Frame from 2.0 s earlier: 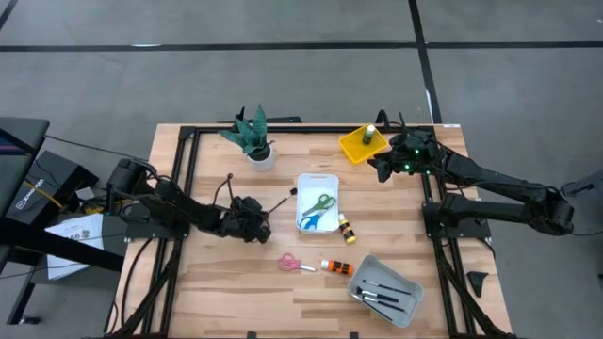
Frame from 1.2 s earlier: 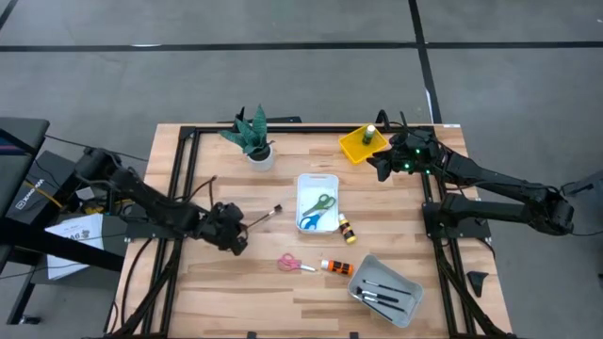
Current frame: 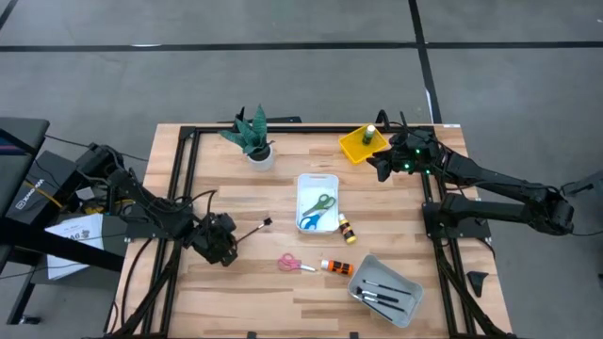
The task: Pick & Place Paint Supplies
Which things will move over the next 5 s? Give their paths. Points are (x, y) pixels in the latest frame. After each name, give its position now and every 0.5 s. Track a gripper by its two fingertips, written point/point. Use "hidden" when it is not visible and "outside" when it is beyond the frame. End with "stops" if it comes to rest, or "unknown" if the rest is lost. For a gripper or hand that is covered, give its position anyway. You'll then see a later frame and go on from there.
robot's left gripper: (234, 239)/(237, 243) (250, 229)/(253, 236) (263, 215)/(265, 220) (267, 216)/(269, 221) (266, 216)/(268, 221) (266, 218)/(267, 221) (266, 220)/(266, 220) (270, 218)/(270, 218) (263, 216)/(267, 221) stops

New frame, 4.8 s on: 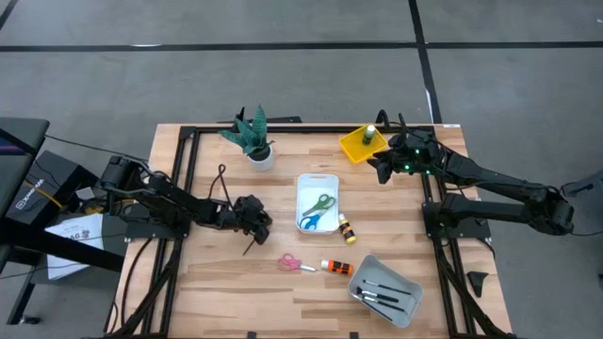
black-bristled paintbrush: (256, 237) (253, 236) (251, 234) (253, 233) (269, 196) (293, 168) (311, 157) (316, 154) (317, 153) (318, 153) (321, 152)
robot's left gripper: (264, 220)/(268, 224) (265, 223)/(266, 223) (268, 221)/(268, 221) (271, 220)/(271, 220) (281, 185)/(281, 185) (297, 148)/(297, 148) (326, 139)/(326, 139) (323, 134)/(323, 134) (324, 134)/(324, 134) (324, 137)/(324, 137) (323, 131)/(323, 131)
robot's right gripper: (367, 160)/(373, 155) (367, 160)/(373, 155) (367, 160)/(373, 155) (367, 160)/(373, 155) (358, 163)/(362, 158) (339, 175)/(339, 169) (323, 161)/(321, 153) (322, 154)/(320, 146) (322, 147)/(321, 140) stops

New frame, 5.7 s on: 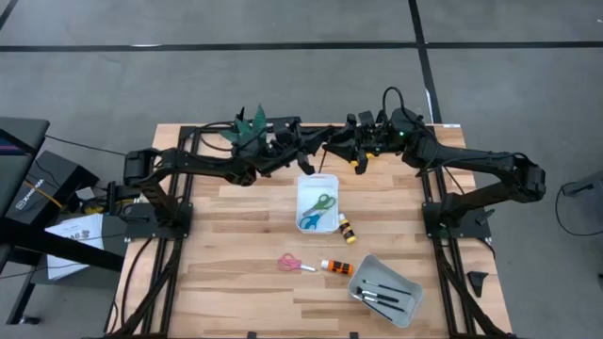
black-bristled paintbrush: (326, 151) (326, 149) (325, 148) (325, 146) (337, 163) (348, 180) (363, 220) (383, 264) (393, 287) (390, 285) (386, 283)
robot's left gripper: (330, 129)/(330, 129) (331, 127)/(331, 127) (331, 126)/(331, 126) (331, 126)/(331, 126) (319, 117)/(322, 124) (283, 106)/(287, 114) (272, 116)/(276, 124) (273, 121)/(277, 128) stops
robot's right gripper: (322, 145)/(321, 139) (323, 142)/(322, 136) (323, 140)/(323, 136) (323, 139)/(323, 138) (333, 129)/(333, 129) (341, 164)/(341, 164) (354, 218)/(354, 217) (376, 260)/(376, 259) (382, 285)/(382, 284) (386, 290)/(386, 289) (385, 289)/(385, 289)

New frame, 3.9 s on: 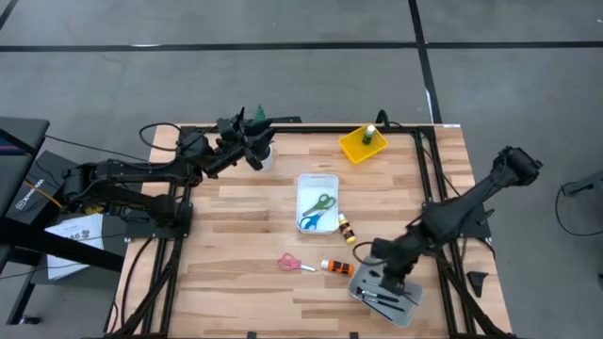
robot's left gripper: (273, 121)/(277, 128) (273, 121)/(277, 128) (274, 122)/(278, 129) (274, 122)/(278, 129) (274, 122)/(278, 129) (278, 129)/(282, 137) (280, 133)/(283, 141) (288, 191)/(288, 200) (262, 253)/(260, 261) (264, 266)/(260, 274) (294, 244)/(291, 252)
robot's right gripper: (385, 283)/(385, 282) (385, 289)/(385, 289) (385, 289)/(385, 288) (385, 291)/(385, 287) (378, 280)/(378, 276) (373, 230)/(374, 227) (375, 218)/(377, 213) (372, 204)/(376, 193) stops

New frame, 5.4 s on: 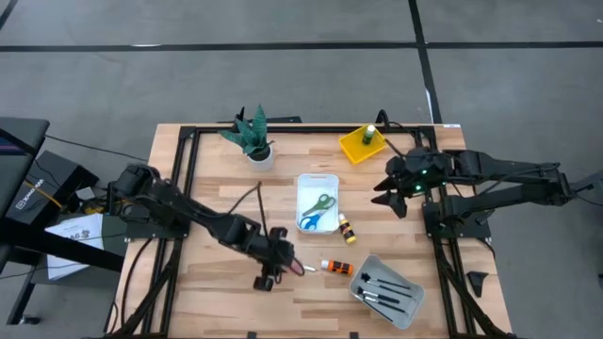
pink-handled scissors: (295, 264) (295, 264) (295, 264) (295, 264) (295, 264) (295, 264) (295, 264) (293, 265) (297, 264) (302, 255) (310, 226)
robot's left gripper: (288, 265)/(286, 272) (292, 266)/(292, 272) (290, 270)/(290, 276) (287, 269)/(288, 274) (290, 268)/(290, 273) (290, 269)/(291, 274) (289, 269)/(290, 271) (288, 272)/(288, 272) (290, 271)/(290, 271) (297, 264)/(297, 264) (306, 229)/(306, 229)
robot's right gripper: (371, 201)/(373, 190) (375, 189)/(377, 178) (376, 185)/(378, 173) (376, 185)/(378, 173) (376, 185)/(378, 173) (376, 185)/(378, 173) (376, 185)/(378, 173) (376, 185)/(378, 173) (375, 184)/(377, 173) (375, 184)/(377, 172) (373, 180)/(374, 168)

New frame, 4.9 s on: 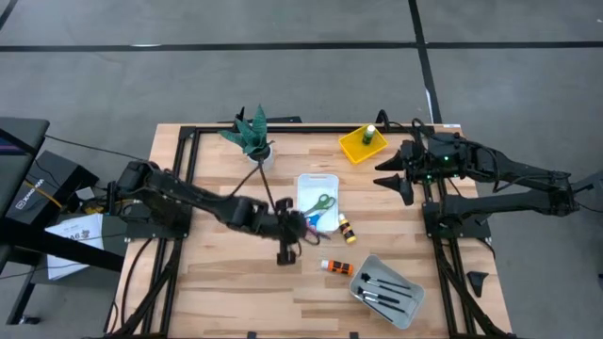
pink-handled scissors: (309, 230) (315, 211) (318, 195) (314, 193) stops
robot's left gripper: (303, 236)/(303, 236) (313, 206)/(313, 206) (311, 195)/(311, 195) (308, 191)/(308, 191) (308, 199)/(308, 199) (308, 204)/(307, 204) (308, 204)/(307, 204) (310, 203)/(310, 203) (314, 201)/(311, 203) (317, 195)/(314, 197) (320, 168)/(318, 171)
robot's right gripper: (373, 181)/(375, 169) (372, 179)/(374, 167) (372, 166)/(374, 156) (369, 147)/(370, 138) (353, 150)/(355, 142) (354, 150)/(356, 142) (354, 151)/(356, 143) (354, 151)/(356, 143) (354, 151)/(356, 143) (354, 151)/(356, 143) (353, 167)/(357, 159)

